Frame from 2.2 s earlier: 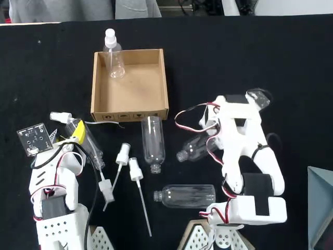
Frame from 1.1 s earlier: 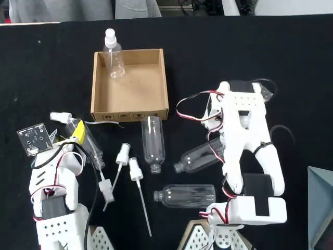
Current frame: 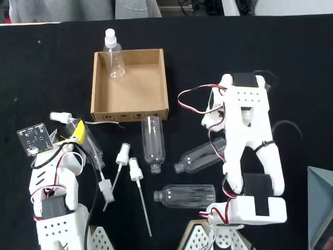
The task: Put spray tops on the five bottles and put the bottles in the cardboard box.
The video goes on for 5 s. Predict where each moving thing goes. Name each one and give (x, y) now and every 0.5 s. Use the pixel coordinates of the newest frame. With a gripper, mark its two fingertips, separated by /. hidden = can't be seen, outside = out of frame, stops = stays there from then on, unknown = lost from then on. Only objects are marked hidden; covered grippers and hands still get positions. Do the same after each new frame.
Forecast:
right gripper: (220, 133)/(235, 150) (220, 136)/(240, 145) (221, 142)/(242, 137) (223, 147)/(238, 131) (224, 150)/(233, 129) (224, 153)/(229, 130) (218, 159)/(217, 136) (210, 166)/(204, 142) (208, 167)/(201, 145) (206, 166)/(201, 145) (204, 164)/(202, 144)

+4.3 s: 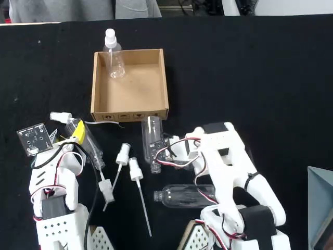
clear plastic bottle: (201, 156) (201, 154) (200, 153) (198, 148) (196, 141) (191, 131) (189, 115) (188, 97) (208, 78) (233, 58) (253, 41)
right gripper: (207, 167)/(201, 146) (205, 165)/(202, 144) (203, 163)/(203, 143) (198, 159)/(203, 139) (192, 150)/(203, 133) (183, 137)/(199, 123) (179, 119)/(199, 106) (177, 100)/(200, 87) (190, 77)/(224, 62) (206, 54)/(255, 35) (220, 35)/(281, 14)

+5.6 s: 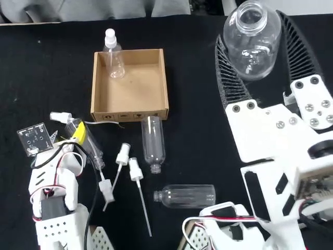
white spray top with tube: (118, 169) (118, 169) (118, 169) (118, 169) (118, 169) (118, 169) (118, 169) (118, 169) (118, 169) (116, 168) (111, 166)
white spray top with tube: (139, 186) (139, 186) (139, 186) (139, 186) (139, 186) (139, 186) (139, 186) (139, 186) (139, 187) (125, 183) (117, 179)
left gripper: (58, 130)/(82, 121) (52, 126)/(79, 118) (52, 126)/(82, 119) (73, 130)/(105, 130) (95, 137)/(120, 138) (101, 143)/(125, 146) (110, 151)/(132, 155) (112, 151)/(133, 155) (113, 151)/(134, 155) (112, 152)/(128, 155) (111, 151)/(124, 154)
right gripper: (219, 35)/(277, 11) (219, 35)/(278, 11) (219, 35)/(278, 11) (219, 35)/(278, 11) (219, 35)/(278, 11) (219, 35)/(278, 11) (219, 35)/(278, 11) (219, 35)/(278, 11) (215, 35)/(270, 11) stops

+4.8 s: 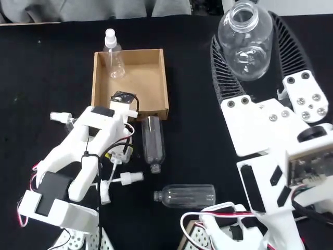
clear plastic bottle: (246, 41) (246, 41) (246, 41) (246, 41) (246, 41) (243, 41) (225, 40) (200, 41) (166, 45) (125, 72) (108, 80)
white spray top with tube: (114, 168) (107, 165) (107, 142) (109, 113) (109, 90) (103, 65) (87, 40) (65, 29) (32, 37) (8, 37) (8, 39)
white spray top with tube: (117, 180) (117, 176) (120, 187) stops
left gripper: (111, 153)/(125, 156) (109, 147)/(122, 151) (108, 126)/(122, 129) (109, 91)/(126, 94) (106, 62)/(127, 63) (93, 30)/(116, 30) (71, 11)/(96, 11) (42, 4)/(71, 1) (3, 16)/(35, 5) (0, 21)/(0, 8) (0, 21)/(0, 8)
right gripper: (214, 35)/(269, 11) (215, 35)/(270, 11) (215, 35)/(270, 11) (215, 35)/(270, 11) (215, 35)/(270, 11) (211, 36)/(266, 11) (194, 36)/(244, 10) (171, 39)/(215, 11) (139, 44)/(175, 16) (102, 83)/(126, 48) (89, 95)/(109, 59)

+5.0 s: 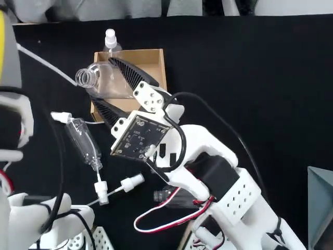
clear plastic bottle: (108, 80) (104, 85) (99, 89) (96, 92) (98, 90) (100, 88) (107, 81) (126, 62) (133, 57) (136, 55) (140, 54)
white spray top with tube: (8, 39) (6, 49) (4, 60) (5, 67) (16, 59) (26, 51) (44, 36) (88, 33) (103, 32) (109, 31) (114, 30)
left gripper: (0, 21)/(0, 8) (0, 33)/(0, 19) (0, 45)/(0, 30) (0, 53)/(1, 37) (0, 42)/(7, 27) (0, 31)/(13, 18) (14, 23)/(47, 6) (62, 11)/(91, 1) (76, 7)/(106, 0) (80, 5)/(112, 0) (83, 4)/(118, 0)
right gripper: (89, 95)/(109, 59) (85, 99)/(104, 63) (80, 104)/(98, 67) (77, 107)/(94, 69) (78, 105)/(96, 67) (78, 104)/(98, 65) (85, 96)/(108, 58) (99, 68)/(126, 35) (104, 60)/(133, 29) (107, 58)/(137, 26) (111, 55)/(141, 24)

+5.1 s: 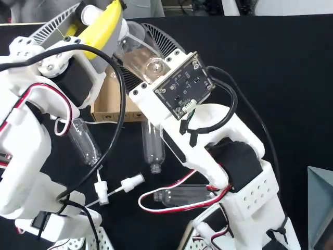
clear plastic bottle: (140, 53) (140, 53) (163, 36) (173, 32) (169, 32) (155, 40) (141, 47) (141, 45) (142, 43) (139, 41) (122, 41)
white spray top with tube: (116, 30) (116, 30) (149, 14) (162, 8) (163, 7) (145, 14) (127, 22) (134, 26) (138, 27) (135, 26) (115, 24)
left gripper: (83, 3)/(120, 0) (82, 2)/(116, 0) (56, 5)/(96, 0) (27, 2)/(65, 0) (44, 0)/(84, 0) (55, 0)/(94, 0) (65, 0)/(104, 0) (79, 0)/(118, 0) (73, 0)/(113, 0) (53, 0)/(93, 0) (22, 0)/(64, 0)
right gripper: (111, 54)/(142, 23) (111, 54)/(142, 23) (136, 37)/(172, 9) (145, 29)/(182, 3) (144, 33)/(186, 3) (129, 41)/(169, 10) (114, 48)/(152, 18) (114, 46)/(153, 17) (116, 44)/(154, 16) (114, 42)/(152, 15) (101, 42)/(134, 18)

